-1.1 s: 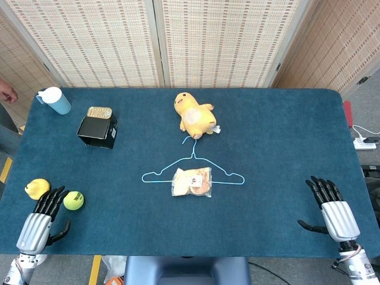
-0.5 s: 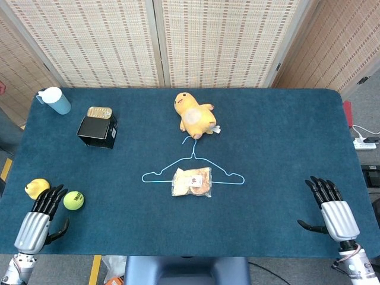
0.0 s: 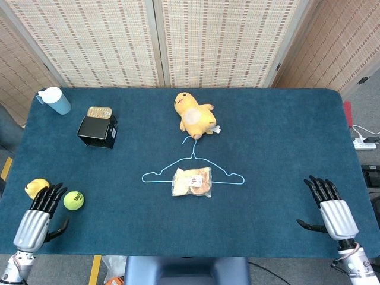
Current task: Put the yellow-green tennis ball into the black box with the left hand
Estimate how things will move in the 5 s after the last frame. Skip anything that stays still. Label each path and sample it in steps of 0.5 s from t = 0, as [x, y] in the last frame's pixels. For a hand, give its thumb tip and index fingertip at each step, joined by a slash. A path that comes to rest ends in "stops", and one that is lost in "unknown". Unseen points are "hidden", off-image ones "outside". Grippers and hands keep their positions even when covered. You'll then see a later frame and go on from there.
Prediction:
yellow-green tennis ball: [74, 201] [74, 201] [74, 201] [74, 201] [74, 201] [74, 200] [78, 197] [82, 194] [84, 192] [88, 187] [90, 180]
left robot hand: [68, 218]/[66, 188] [59, 218]/[54, 221] [75, 224]/[70, 227] [80, 221]/[75, 224] [81, 216]/[75, 219] [81, 212]/[75, 216] [84, 209]/[78, 212] [84, 206]/[79, 208] [87, 202]/[82, 205] [91, 198]/[86, 201] [97, 192]/[91, 196]

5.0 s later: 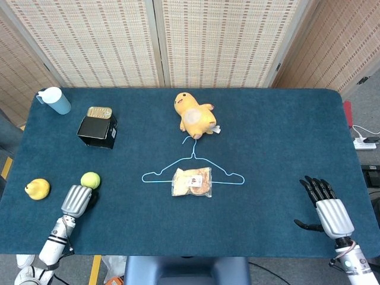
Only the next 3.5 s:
yellow-green tennis ball: [90, 180] [93, 169] [95, 157] [99, 144] [99, 138] stops
left robot hand: [97, 192]/[91, 196] [101, 180]/[96, 183] [105, 171]/[101, 169] [108, 168]/[105, 155] [109, 166]/[106, 145] [104, 171]/[102, 150] [82, 193]/[81, 172] [62, 217]/[61, 195]
right robot hand: [294, 220]/[300, 180] [294, 221]/[299, 181] [293, 222]/[298, 181] [293, 222]/[297, 181] [292, 222]/[297, 182] [292, 223]/[296, 183] [292, 227]/[295, 186] [292, 229]/[293, 188]

